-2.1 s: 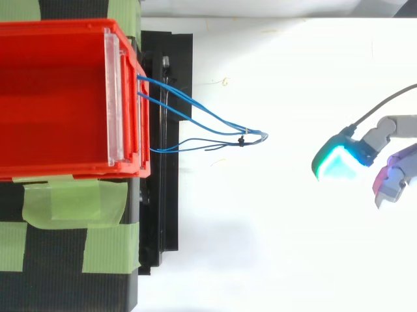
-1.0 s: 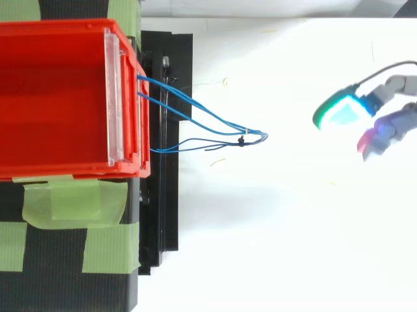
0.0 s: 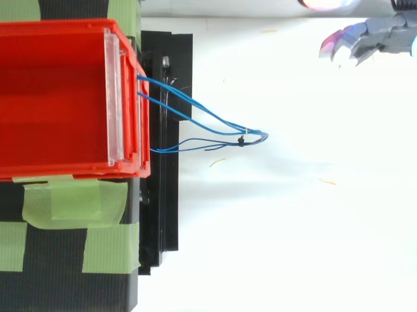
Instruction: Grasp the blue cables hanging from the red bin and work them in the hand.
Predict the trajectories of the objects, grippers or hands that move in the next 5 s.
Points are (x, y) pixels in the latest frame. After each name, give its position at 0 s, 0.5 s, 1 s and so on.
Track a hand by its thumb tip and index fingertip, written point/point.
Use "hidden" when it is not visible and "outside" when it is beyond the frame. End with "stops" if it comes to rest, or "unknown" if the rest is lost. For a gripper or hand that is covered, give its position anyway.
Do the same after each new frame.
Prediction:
blue cable bundle: (210, 122) (210, 122) (210, 122) (210, 122) (210, 122) (210, 122) (207, 131) (203, 141) (206, 146) (213, 150) (219, 153)
robot hand: (416, 52)/(309, 1) (414, 52)/(306, 0) (353, 77)/(244, 11) (320, 127)/(224, 45) (298, 162)/(208, 75) (277, 197)/(192, 104) (274, 227)/(188, 127) (268, 242)/(186, 143) (264, 239)/(188, 151) (264, 232)/(192, 156) (264, 224)/(195, 161)

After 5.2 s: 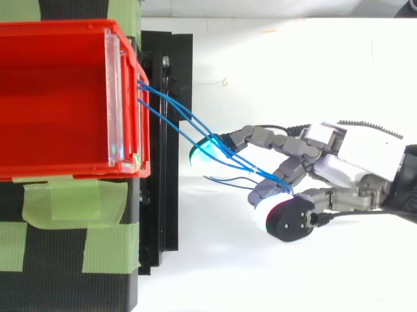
blue cable bundle: (222, 155) (233, 138) (241, 129) (246, 127) stops
robot hand: (265, 221)/(197, 162) (274, 194)/(205, 153) (287, 175)/(217, 144) (290, 164)/(223, 150) (289, 165)/(225, 151) (289, 166)/(226, 153) (288, 167)/(227, 154) stops

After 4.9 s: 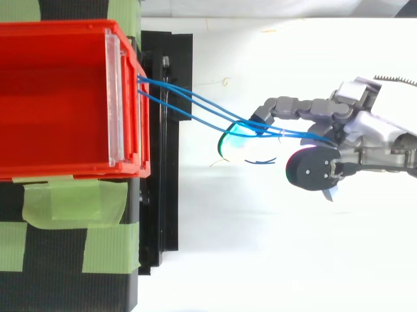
blue cable bundle: (248, 128) (248, 128) (247, 130) (246, 131) (251, 123) (262, 107) (274, 82) (275, 58) (274, 52) (273, 55) (271, 55)
robot hand: (286, 169)/(227, 155) (286, 169)/(227, 156) (280, 176)/(225, 163) (266, 185)/(226, 175) (264, 173)/(239, 169) (283, 139)/(256, 143) (301, 81)/(273, 100) (305, 25)/(280, 61) (301, 8)/(281, 52) (294, 26)/(283, 62) (288, 29)/(279, 61)

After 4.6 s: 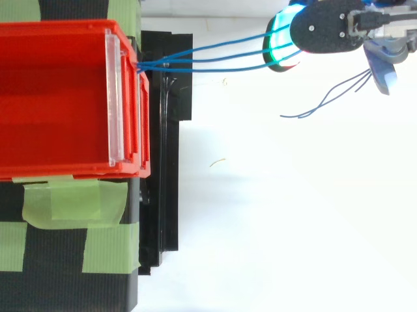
blue cable bundle: (272, 55) (270, 55) (270, 52) (270, 49) (269, 51) (267, 61) (265, 71) (262, 82) (260, 92) (257, 90) (262, 62)
robot hand: (292, 30)/(283, 64) (287, 29)/(278, 60) (286, 28)/(278, 58) (286, 27)/(279, 55) (283, 36)/(275, 60) (276, 58)/(266, 75) (269, 81)/(257, 91) (265, 102)/(252, 105) (262, 122)/(252, 120) (259, 121)/(247, 117) (273, 70)/(250, 76)

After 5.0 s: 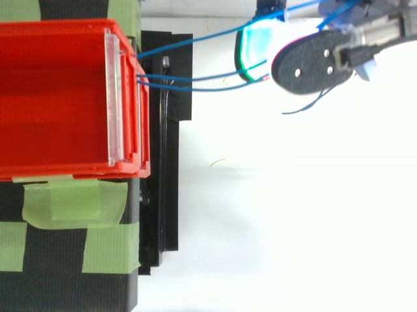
blue cable bundle: (262, 62) (262, 32) (257, 31) (252, 31) (248, 34) (247, 33) (246, 32) (245, 32) (245, 32) (244, 30) (244, 29)
robot hand: (273, 70)/(250, 76) (283, 8)/(260, 21) (277, 3)/(252, 13) (270, 2)/(244, 9) (259, 8)/(236, 10) (255, 5)/(235, 6) (250, 3)/(234, 1) (250, 12)/(233, 0) (252, 23)/(233, 0) (251, 24)/(234, 2) (249, 23)/(234, 6)

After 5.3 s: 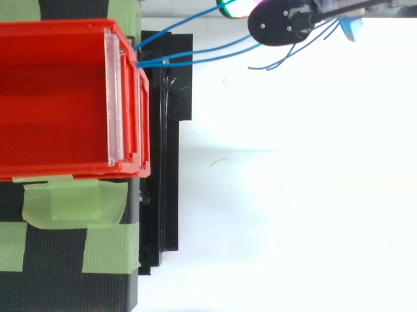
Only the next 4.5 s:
blue cable bundle: (244, 31) (246, 49) (245, 49) (247, 46) (249, 46) (251, 36) (250, 27) (248, 19) (247, 11) (240, 5)
robot hand: (250, 25)/(233, 10) (254, 46)/(235, 36) (253, 45)/(232, 37) (252, 40)/(231, 32) (253, 40)/(231, 33) (261, 11)/(240, 21) (267, 3)/(246, 13) (271, 2)/(249, 7) (276, 0)/(253, 1) (270, 0)/(248, 0)

